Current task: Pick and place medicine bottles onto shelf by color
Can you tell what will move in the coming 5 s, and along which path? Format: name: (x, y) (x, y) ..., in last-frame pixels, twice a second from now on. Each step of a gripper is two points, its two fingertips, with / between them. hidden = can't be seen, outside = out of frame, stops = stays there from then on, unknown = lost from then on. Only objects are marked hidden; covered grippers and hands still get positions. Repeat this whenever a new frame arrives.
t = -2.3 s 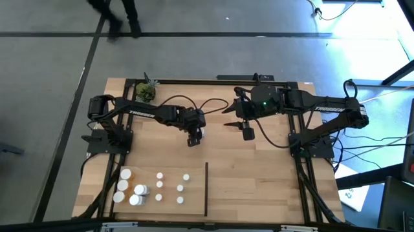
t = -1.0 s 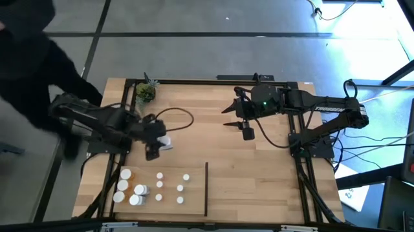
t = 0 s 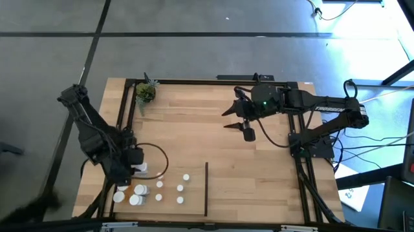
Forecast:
robot's left gripper: (141, 162)/(140, 169) (144, 169)/(144, 177) (145, 169)/(144, 176) (145, 169)/(144, 176) (145, 169)/(145, 176) (146, 168)/(146, 178) (146, 167)/(145, 180) (143, 162)/(143, 175) (150, 144)/(151, 156) (150, 111)/(154, 119) (134, 94)/(136, 98)
robot's right gripper: (224, 126)/(222, 116) (227, 135)/(223, 125) (229, 140)/(224, 131) (231, 144)/(225, 134) stops

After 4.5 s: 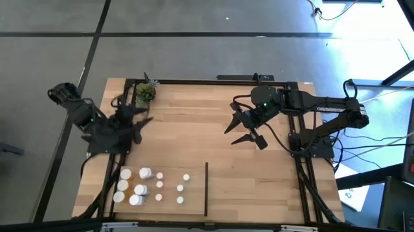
robot's left gripper: (150, 111)/(154, 119) (134, 94)/(136, 98) (124, 84)/(124, 84) (115, 85)/(115, 85) (125, 98)/(125, 98) (141, 117)/(141, 117) (150, 128)/(150, 128) (157, 132)/(157, 132) (159, 130)/(159, 131) (158, 127)/(159, 128) (158, 127)/(159, 128)
robot's right gripper: (231, 144)/(225, 134) (231, 144)/(225, 134) (229, 142)/(224, 132) (244, 126)/(240, 115) (267, 116)/(265, 105) (278, 117)/(277, 107) (272, 124)/(271, 115) (269, 128)/(268, 119) (260, 132)/(259, 124) stops

